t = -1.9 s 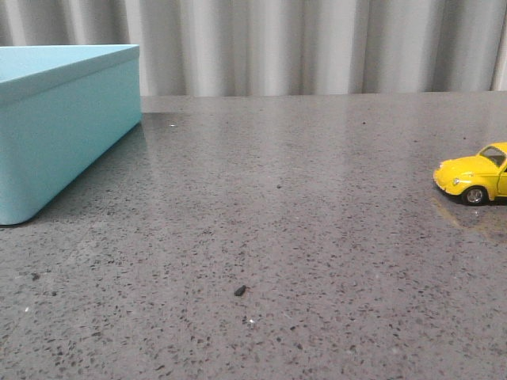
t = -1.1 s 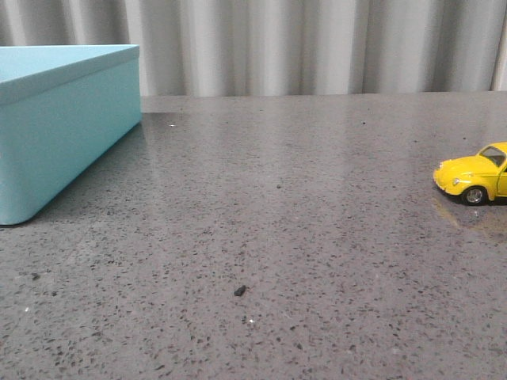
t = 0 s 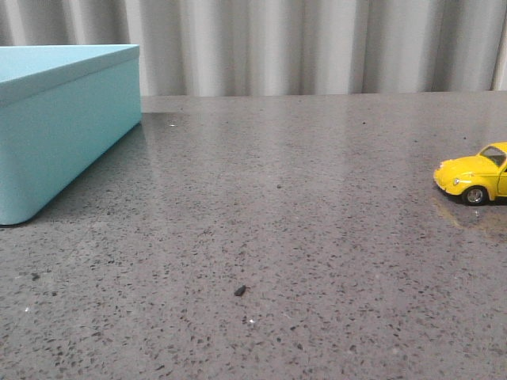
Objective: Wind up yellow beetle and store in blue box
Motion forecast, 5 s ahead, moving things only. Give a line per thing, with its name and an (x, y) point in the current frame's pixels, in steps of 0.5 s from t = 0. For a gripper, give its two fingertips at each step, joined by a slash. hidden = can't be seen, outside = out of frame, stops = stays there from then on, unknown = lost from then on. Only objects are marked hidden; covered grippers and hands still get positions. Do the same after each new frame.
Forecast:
right gripper: outside outside outside outside outside outside (505, 127)/(505, 127) (504, 142)/(505, 150) (505, 147)/(505, 158) (505, 147)/(505, 158) outside

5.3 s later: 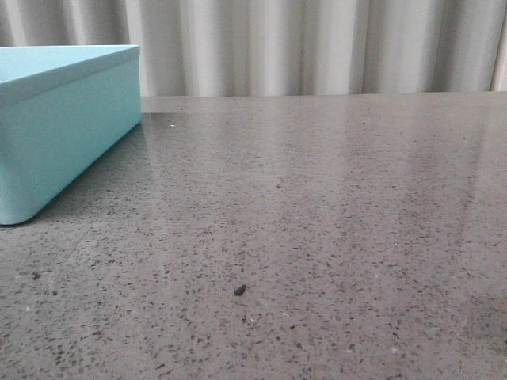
yellow toy beetle car: hidden (444, 167) (278, 168) (139, 169) (132, 169) (132, 169) (132, 169) (131, 168) (138, 166) (162, 109) (181, 54)
left gripper: outside outside outside outside (116, 108)/(113, 49) (135, 114)/(137, 66) (142, 161)/(157, 108) (134, 193)/(149, 148) (143, 188)/(149, 158) (171, 124)/(170, 101) (190, 65)/(186, 46)

